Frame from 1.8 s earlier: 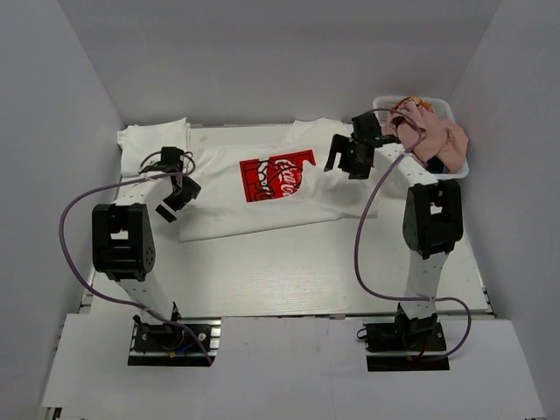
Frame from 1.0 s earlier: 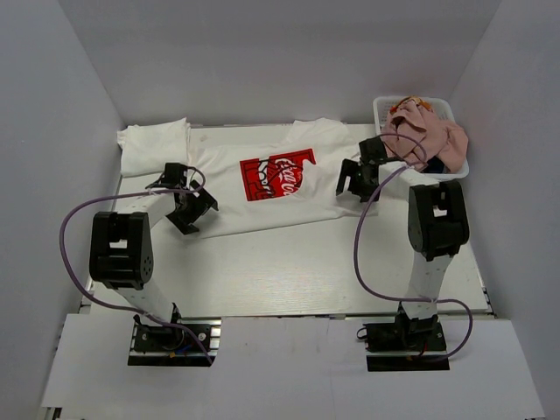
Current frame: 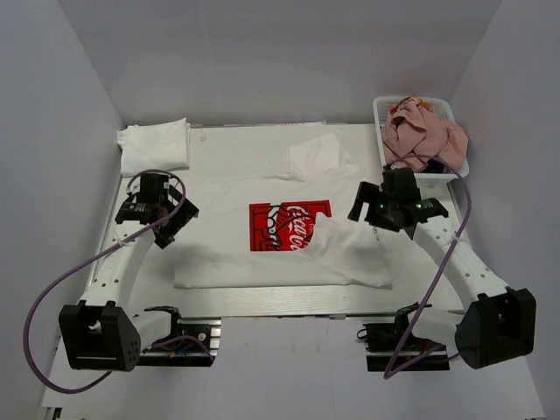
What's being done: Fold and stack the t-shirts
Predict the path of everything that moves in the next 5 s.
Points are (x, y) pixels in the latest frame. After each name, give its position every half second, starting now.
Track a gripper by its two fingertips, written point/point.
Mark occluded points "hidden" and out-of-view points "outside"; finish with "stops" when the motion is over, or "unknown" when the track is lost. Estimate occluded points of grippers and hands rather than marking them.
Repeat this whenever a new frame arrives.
white t-shirt with red Coca-Cola print: (286, 225) (286, 225) (286, 225) (286, 225) (286, 225) (286, 225) (286, 226) (286, 230) (285, 239) (284, 249) (284, 249)
robot's left gripper: (174, 238)/(194, 216) (168, 196)/(188, 177) (176, 190)/(193, 176) (179, 189)/(193, 178) (191, 182)/(191, 182) (192, 183)/(192, 183) (190, 189)/(190, 189) (183, 180)/(183, 180) (182, 200)/(182, 200) (183, 226)/(183, 226) (166, 255)/(183, 231)
robot's right gripper: (349, 216)/(375, 223) (327, 141)/(352, 143) (322, 141)/(344, 141) (320, 139)/(341, 136) (315, 141)/(335, 138) (319, 145)/(319, 145) (322, 146)/(322, 146) (336, 151)/(336, 151) (354, 173)/(354, 173) (357, 217)/(357, 217) (340, 259)/(363, 256)

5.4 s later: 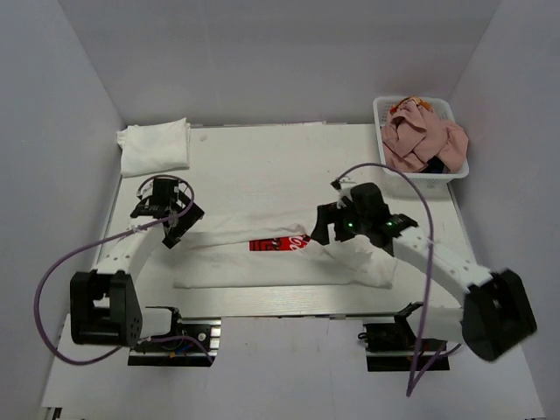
robot's left gripper: (180, 238)/(200, 218) (187, 228)/(209, 210) (186, 228)/(208, 210) (185, 227)/(207, 209) (191, 212)/(213, 196) (197, 231)/(220, 217) (201, 242)/(224, 229) (199, 227)/(222, 212) (197, 246)/(221, 233) (189, 221)/(213, 205) (178, 220)/(201, 201)
robot's right gripper: (311, 236)/(333, 229) (275, 229)/(294, 218) (272, 234)/(290, 221) (278, 256)/(294, 240) (277, 254)/(295, 237) (262, 233)/(281, 220) (252, 248)/(268, 233) (266, 272)/(279, 252) (268, 273)/(280, 252) (235, 252)/(244, 229) (215, 267)/(222, 245)

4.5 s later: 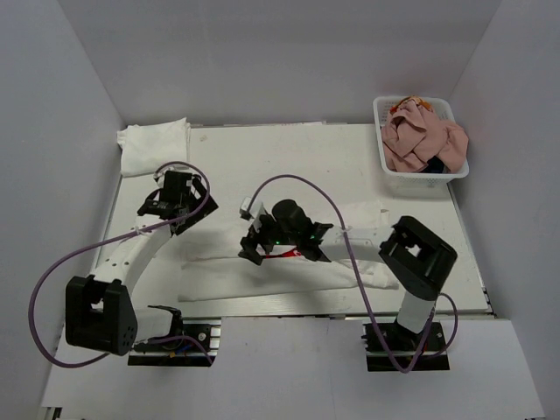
robot's left gripper: (190, 224)/(214, 208) (178, 220)/(201, 201) (178, 220)/(201, 201) (176, 223)/(199, 204) (152, 215)/(174, 191) (151, 218)/(173, 194) (151, 218)/(173, 194) (150, 219)/(172, 195) (150, 220)/(173, 196) (198, 220)/(222, 206) (232, 255)/(257, 249)
robot's right gripper: (238, 254)/(248, 231) (216, 265)/(223, 243) (217, 294)/(220, 270) (208, 285)/(213, 259) (187, 274)/(190, 253) (194, 266)/(194, 266) (190, 261)/(190, 261) (190, 269)/(190, 269) (186, 309)/(189, 280) (253, 246)/(275, 231) (322, 250)/(348, 247)

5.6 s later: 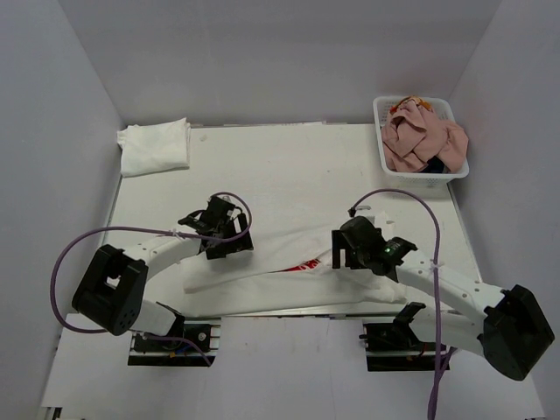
white t-shirt with red Coca-Cola print: (292, 269) (292, 266) (289, 266) (279, 263) (273, 257) (262, 231) (264, 230) (268, 227) (288, 221) (303, 219) (303, 219)
robot's left gripper: (226, 254)/(251, 248) (226, 249)/(251, 240) (221, 241)/(245, 230) (212, 235)/(236, 224) (208, 235)/(233, 224) (215, 250)/(241, 241) (217, 257)/(246, 251) (227, 283)/(256, 284) (285, 280)/(312, 285) (314, 269)/(341, 276) (257, 289)/(286, 295)
robot's right gripper: (335, 259)/(363, 258) (328, 279)/(353, 275) (336, 305)/(361, 306) (331, 269)/(356, 268) (334, 254)/(360, 256) (315, 175)/(338, 177) (308, 168)/(332, 168) (302, 183)/(325, 185) (285, 152)/(303, 154) (292, 149)/(311, 149) (339, 193)/(365, 195)

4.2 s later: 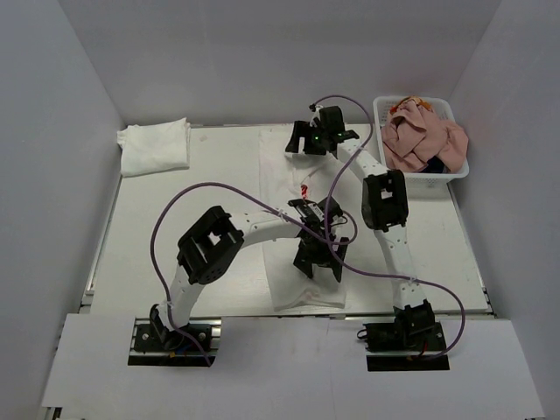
white t-shirt with red Coca-Cola print: (303, 219) (303, 219) (303, 220) (303, 220) (303, 220) (302, 214) (301, 198) (300, 189) (300, 186) (300, 185) (300, 197)
robot's left gripper: (313, 277)/(339, 281) (296, 265)/(324, 274) (252, 302)/(279, 306) (273, 308)/(289, 311) (282, 310)/(282, 310) (278, 308)/(279, 308) (287, 248)/(287, 248) (279, 206)/(280, 206) (271, 199)/(275, 199) (248, 202)/(274, 197) (254, 235)/(270, 233)
robot's right gripper: (287, 150)/(305, 152) (308, 139)/(331, 138) (346, 246)/(371, 250) (340, 299)/(364, 303) (340, 304)/(345, 305) (343, 298)/(343, 298) (334, 244)/(334, 244) (325, 201)/(325, 201) (323, 189)/(324, 189) (314, 191)/(337, 196) (328, 227)/(345, 233)

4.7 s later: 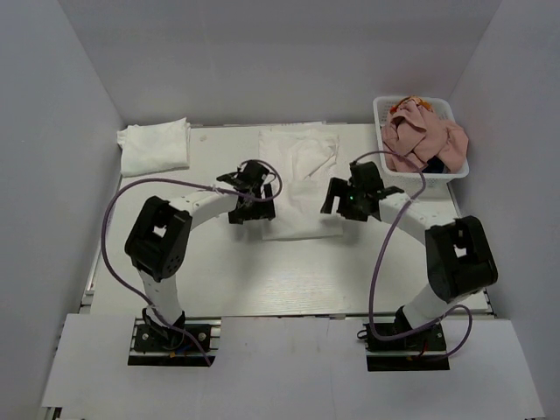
white t-shirt with red Coca-Cola print: (300, 185) (300, 204) (300, 224) (299, 241) stops
robot's left gripper: (244, 222)/(270, 218) (260, 236)/(270, 234) (257, 259)/(257, 259) (233, 294)/(259, 287) (243, 218)/(272, 212) (223, 225)/(250, 217) (214, 228)/(241, 220) (216, 236)/(242, 227) (218, 236)/(244, 227) (220, 239)/(246, 230) (223, 240)/(249, 231)
robot's right gripper: (322, 210)/(345, 216) (335, 233)/(337, 233) (338, 254)/(338, 254) (336, 288)/(355, 292) (327, 200)/(352, 203) (325, 181)/(332, 182) (328, 188)/(329, 188) (310, 174)/(310, 174) (293, 181)/(293, 181) (314, 179)/(314, 179) (322, 178)/(322, 178)

